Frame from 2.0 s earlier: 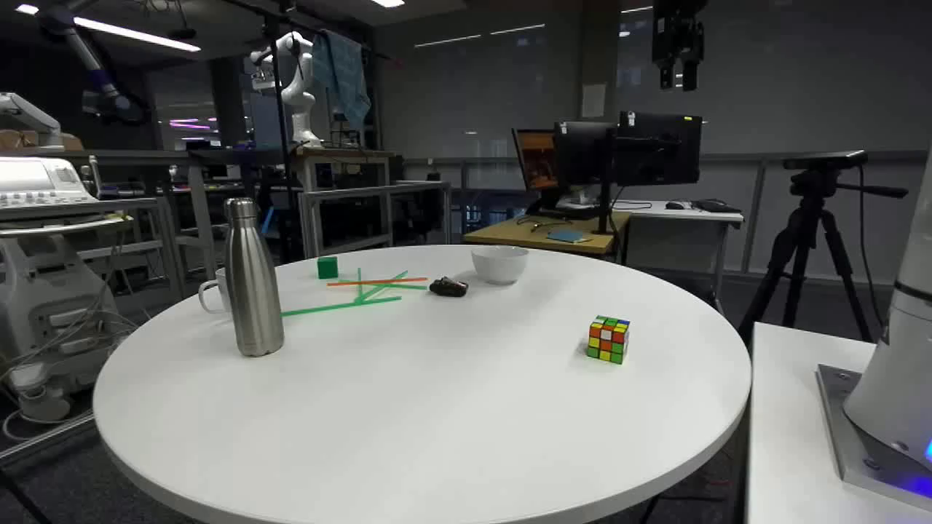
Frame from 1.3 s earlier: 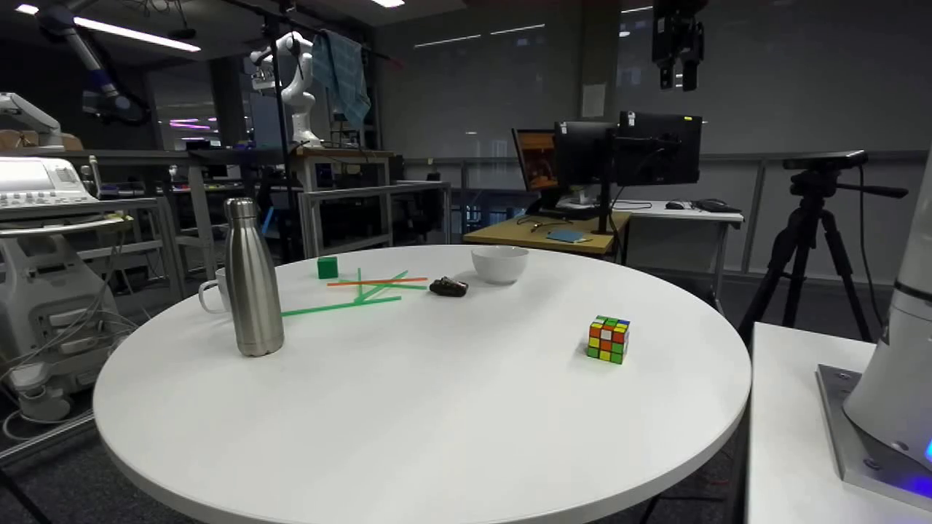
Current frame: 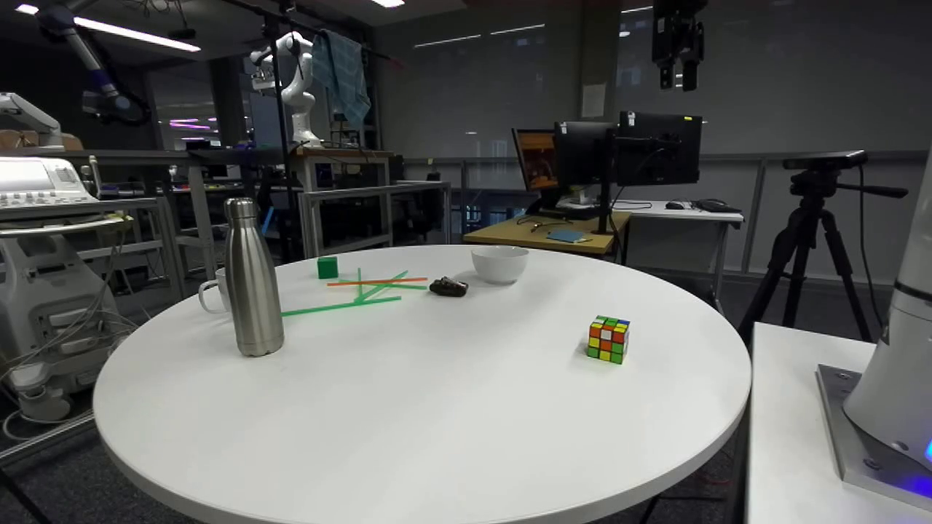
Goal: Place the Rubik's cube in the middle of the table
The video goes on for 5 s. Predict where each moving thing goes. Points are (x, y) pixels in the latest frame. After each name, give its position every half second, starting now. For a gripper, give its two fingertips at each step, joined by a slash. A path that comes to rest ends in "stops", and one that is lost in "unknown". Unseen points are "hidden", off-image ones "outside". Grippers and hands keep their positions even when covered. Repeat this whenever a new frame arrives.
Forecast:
gripper: (688, 92)/(668, 95) (688, 92)/(667, 95) (651, 101)/(632, 104) (596, 102)/(578, 102) (559, 105)/(546, 99) (547, 123)/(535, 115) (546, 139)/(534, 131) (546, 140)/(535, 132) (546, 145)/(534, 138) (544, 192)/(532, 187) (545, 225)/(525, 216)

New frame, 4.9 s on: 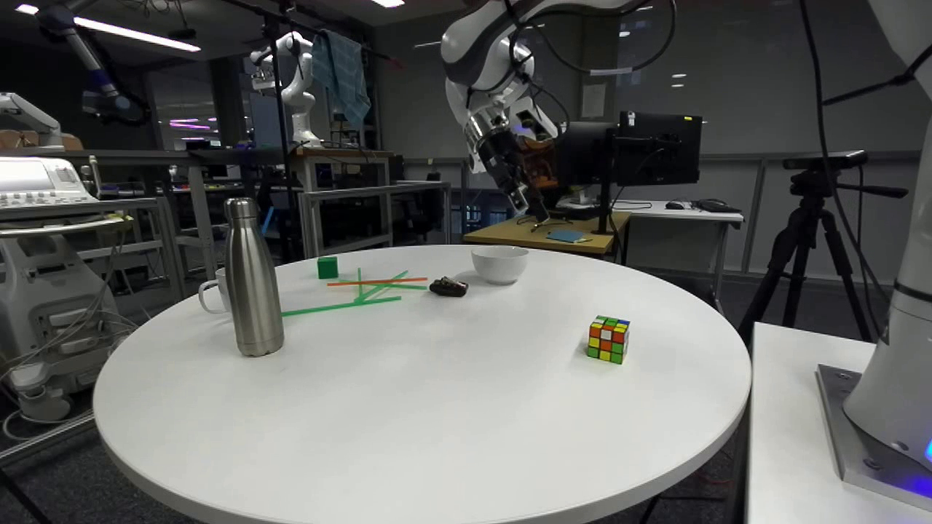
gripper: (544, 222)/(526, 213) (556, 247)/(535, 239) (558, 278)/(537, 275) (575, 292)/(556, 290) (594, 298)/(576, 297) (603, 298)/(583, 299) (605, 299)/(585, 304) (607, 297)/(592, 306) (599, 300)/(585, 309) (605, 306)/(592, 316) (617, 312)/(607, 324)

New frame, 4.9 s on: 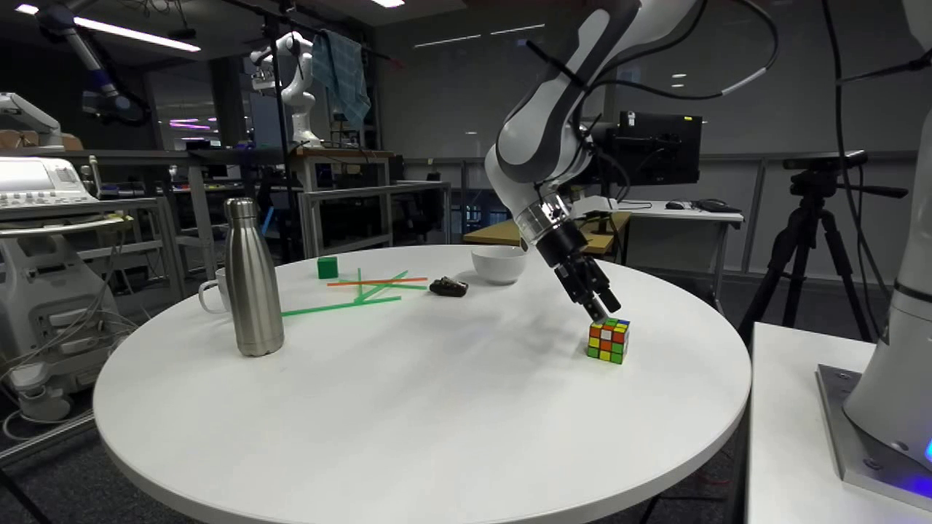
Rubik's cube: (607, 339) (607, 339) (607, 339) (607, 339) (607, 339) (607, 339) (607, 340) (603, 341) (593, 339) (586, 338) (587, 330)
gripper: (615, 311)/(603, 323) (618, 313)/(608, 325) (618, 313)/(608, 325) (620, 319)/(611, 332) (620, 327)/(612, 341) (614, 329)/(607, 344) (614, 336)/(611, 345) (610, 336)/(606, 345) (600, 335)/(595, 344) (593, 333)/(586, 343) (588, 332)/(581, 341)

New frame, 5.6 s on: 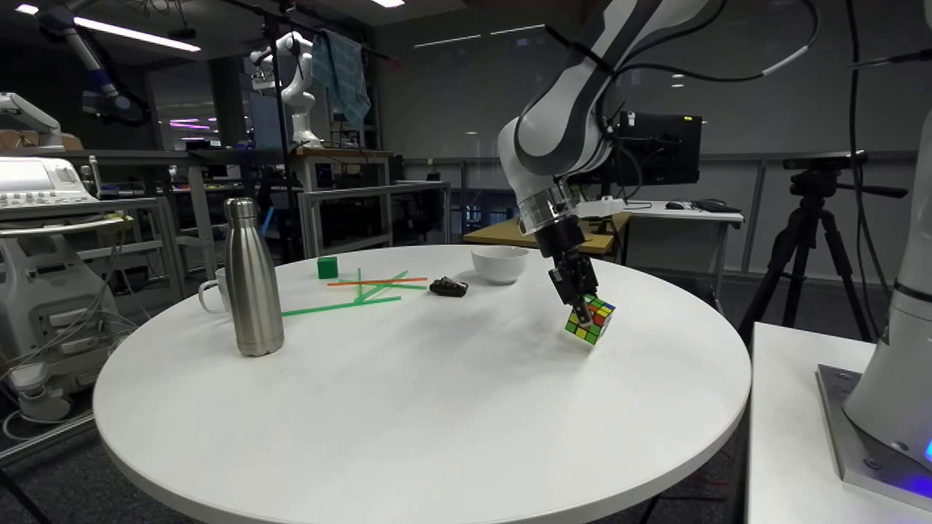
Rubik's cube: (590, 320) (567, 307) (554, 291) (545, 277) (545, 277) (543, 276) (520, 266) (490, 256) (477, 256) (464, 257) (452, 264)
gripper: (597, 316)/(588, 325) (574, 304)/(561, 314) (556, 290)/(542, 302) (551, 273)/(536, 285) (551, 273)/(536, 286) (551, 273)/(537, 286) (526, 265)/(510, 275) (495, 254)/(479, 262) (484, 251)/(468, 257) (469, 257)/(453, 264) (457, 262)/(441, 270)

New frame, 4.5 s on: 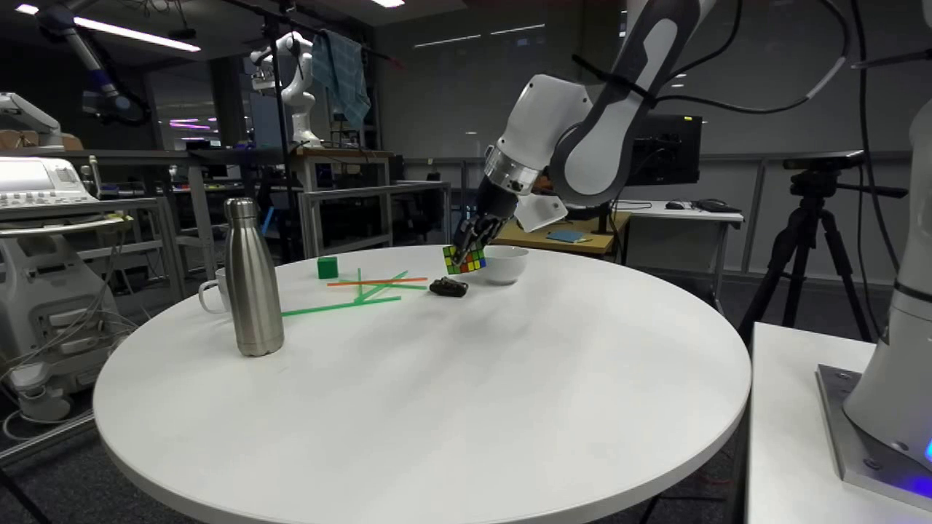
Rubik's cube: (465, 256) (452, 264) (443, 269) (437, 275) (432, 288) (429, 296) (428, 300) (425, 295) (419, 285) (410, 281) (407, 294)
gripper: (470, 257)/(454, 263) (457, 262)/(441, 269) (449, 267)/(433, 274) (443, 271)/(427, 279) (438, 286)/(422, 295) (435, 295)/(419, 304) (435, 297)/(419, 307) (435, 297)/(419, 307) (426, 281)/(411, 290) (414, 276)/(398, 284) (412, 291)/(395, 299)

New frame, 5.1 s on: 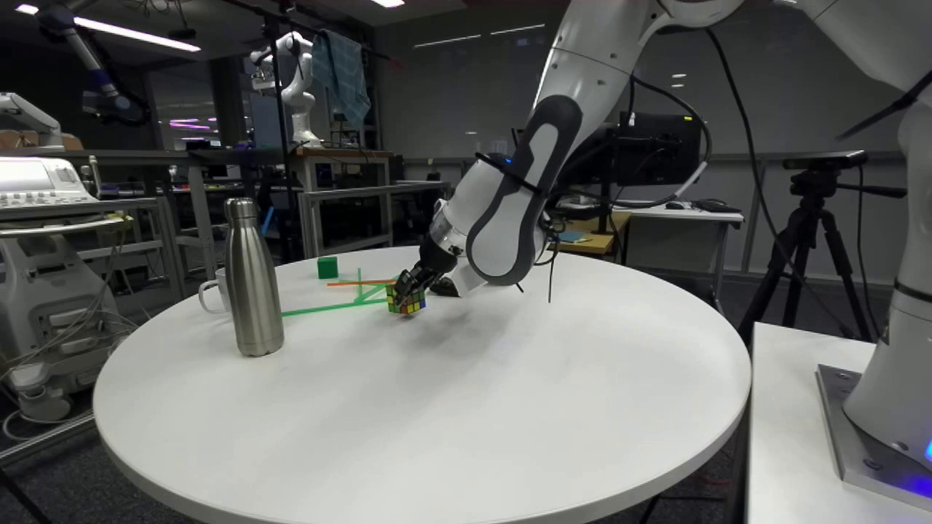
gripper: (412, 295)/(395, 303) (413, 299)/(397, 307) (414, 302)/(397, 311) (414, 302)/(397, 310) (414, 302)/(397, 310) (414, 302)/(397, 311) (421, 299)/(394, 312) (421, 294)/(394, 306) (422, 280)/(394, 290) (434, 238)/(405, 243) (443, 205)/(412, 209)

